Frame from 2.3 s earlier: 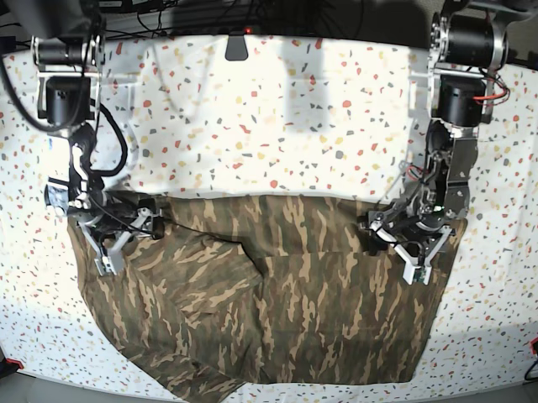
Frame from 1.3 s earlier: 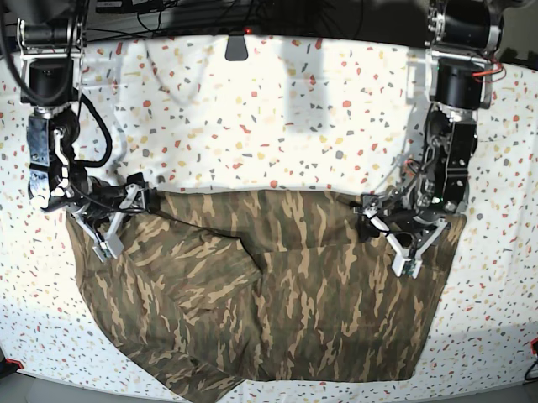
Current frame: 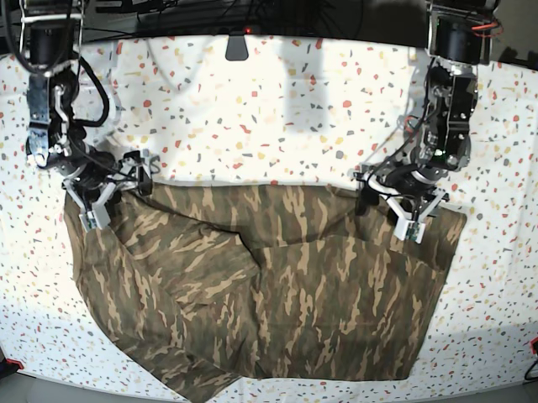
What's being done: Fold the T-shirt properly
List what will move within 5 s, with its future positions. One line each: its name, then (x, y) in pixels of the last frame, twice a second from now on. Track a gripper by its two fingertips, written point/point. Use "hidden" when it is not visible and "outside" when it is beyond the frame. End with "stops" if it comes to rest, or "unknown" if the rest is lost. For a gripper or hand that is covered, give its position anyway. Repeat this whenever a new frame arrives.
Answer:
camouflage T-shirt: (261, 281) (260, 281) (259, 281) (259, 282) (258, 284) (258, 285) (258, 285) (279, 266) (287, 255) stops
robot's left gripper: (382, 202)/(351, 192) (381, 239)/(350, 224) (399, 232)/(386, 196) (398, 228)/(389, 194) (394, 230)/(383, 200) (392, 211)/(392, 210) (395, 209)/(395, 208) (435, 174)/(434, 173) (425, 160)/(425, 159) stops
robot's right gripper: (159, 177)/(135, 189) (145, 209)/(119, 220) (126, 192)/(103, 213) (138, 157)/(133, 190) (153, 161)/(147, 193) (153, 171)/(153, 173) (142, 181)/(142, 182) (116, 161)/(116, 162) (131, 153)/(130, 154) (152, 141)/(145, 163) (152, 152)/(152, 153)

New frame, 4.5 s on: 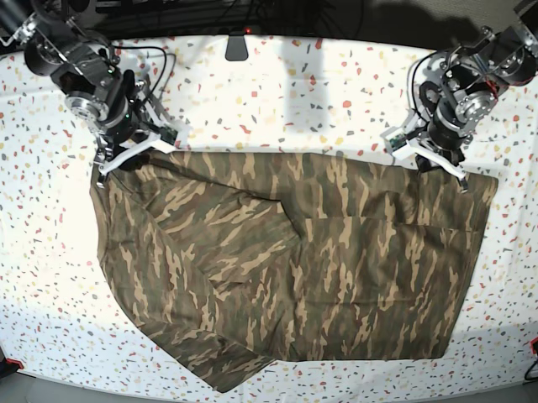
camouflage T-shirt: (287, 255) (285, 253) (275, 240) (263, 214) (259, 194) (257, 183) (256, 178) stops
robot's left gripper: (421, 160)/(421, 160) (421, 160)/(421, 160) (423, 147)/(422, 146) (410, 100)/(410, 99) (404, 65)/(404, 64) (402, 49)/(402, 49) (403, 49)/(403, 48) (410, 60)/(403, 44) (409, 62)/(401, 45) (402, 116)/(393, 100) (391, 262)/(375, 244)
robot's right gripper: (152, 141)/(145, 163) (152, 152)/(152, 153) (130, 133)/(130, 134) (102, 102)/(102, 103) (94, 72)/(94, 73) (92, 64)/(92, 65) (96, 67)/(96, 68) (90, 56)/(88, 71) (115, 57)/(113, 72) (180, 146)/(171, 162) (235, 270)/(221, 281)

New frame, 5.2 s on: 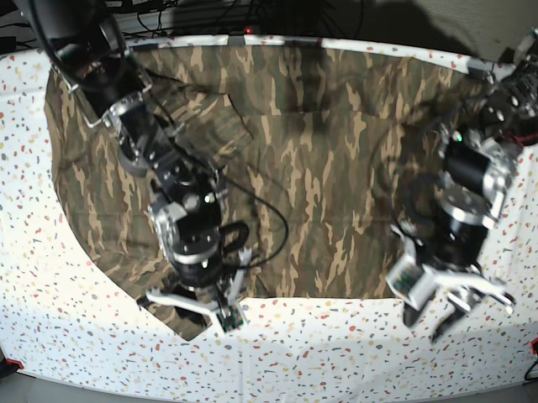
robot's left gripper: (427, 328)/(407, 312) (492, 401)/(471, 393) (505, 353)/(488, 349) (471, 280)/(456, 279) (456, 257)/(441, 255) (441, 263)/(426, 260) (431, 271)/(416, 269) (412, 261)/(397, 259) (398, 274)/(383, 271) (394, 258)/(383, 255) (383, 263)/(383, 263)
robot's right gripper: (229, 314)/(213, 323) outside outside (213, 357)/(198, 365) (145, 256)/(132, 264) (149, 263)/(137, 271) (149, 262)/(136, 270) (149, 262)/(136, 270) (149, 262)/(136, 270) (148, 261)/(136, 269) (129, 282)/(117, 290)

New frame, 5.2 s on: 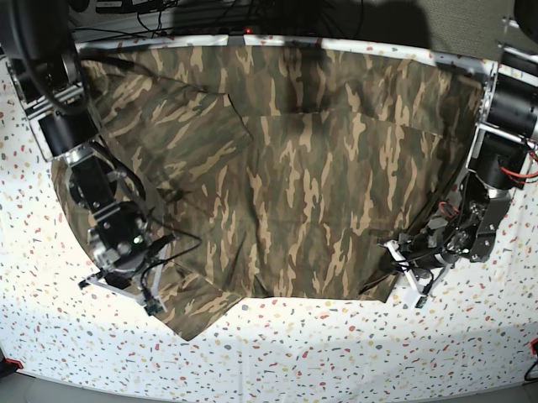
camouflage T-shirt: (253, 176) (253, 176) (253, 176) (253, 176) (253, 176) (253, 177) (252, 178) (249, 179) (248, 176) (250, 170) (248, 158)
robot's left gripper: (383, 265)/(382, 265) (384, 266)/(379, 264) (384, 266)/(380, 264) (382, 267)/(381, 266) (382, 267)/(381, 267) (378, 273)/(378, 273) (381, 281)/(381, 280) (403, 281)/(402, 281) (416, 282)/(415, 282) (421, 254)/(421, 254) (441, 233)/(440, 233)
robot's right gripper: (147, 276)/(135, 283) (95, 289)/(65, 286) (111, 257)/(83, 254) (112, 259)/(84, 256) (111, 242)/(91, 241) (101, 243)/(100, 243) (97, 258)/(96, 258) (80, 254)/(79, 254) (91, 250)/(90, 250) (103, 227)/(102, 228) (79, 207)/(78, 208)

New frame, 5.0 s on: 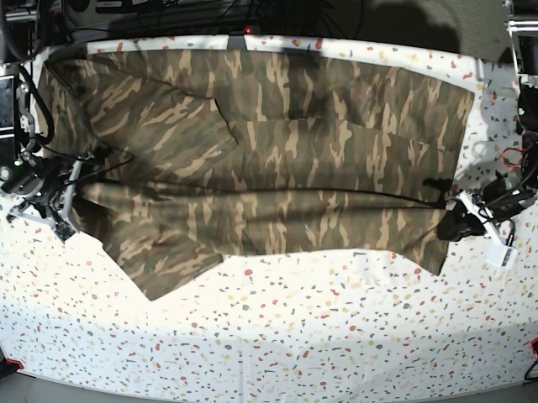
camouflage T-shirt: (248, 158) (246, 150) (244, 142) (242, 133) (242, 133) (242, 133) (242, 133) (243, 132) (245, 130) (245, 122) (245, 117)
robot's left gripper: (441, 233)/(440, 233) (444, 230)/(444, 230) (443, 215)/(442, 214) (435, 181)/(435, 181) (446, 200)/(431, 195) (400, 205)/(384, 199) (397, 192)/(382, 187) (397, 192)/(382, 187) (397, 192)/(382, 186) (401, 195)/(386, 190) (402, 200)/(386, 194)
robot's right gripper: (79, 207)/(78, 208) (63, 216)/(62, 217) (67, 176)/(66, 177) (67, 157)/(66, 158) (77, 168)/(55, 179) (102, 263)/(79, 267) (136, 244)/(117, 248) (146, 240)/(145, 240) (162, 234)/(162, 235) (153, 143)/(153, 143) (131, 80)/(130, 81)

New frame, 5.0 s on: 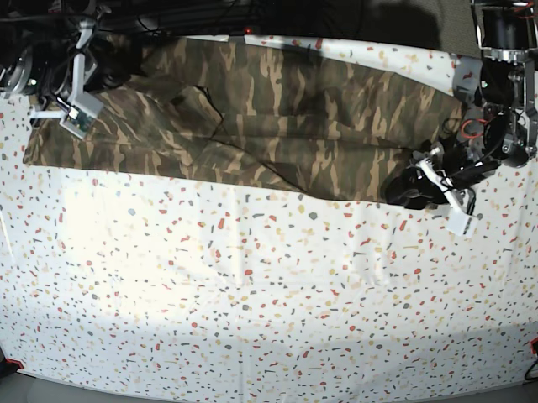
robot's left gripper: (402, 200)/(386, 194) (402, 200)/(386, 195) (402, 200)/(386, 195) (402, 202)/(387, 196) (402, 202)/(387, 197) (402, 202)/(387, 197) (402, 201)/(387, 196) (388, 188)/(374, 181) (408, 200)/(391, 190) (437, 199)/(415, 192) (425, 192)/(405, 189)
robot's right gripper: (131, 80)/(130, 81) (94, 50)/(94, 51) (83, 55)/(83, 55) (86, 23)/(86, 24) (67, 101)/(67, 101) (44, 131)/(43, 131) (49, 132)/(29, 139) (51, 167)/(31, 173) (80, 150)/(60, 159) (76, 150)/(57, 156) (70, 149)/(50, 156)

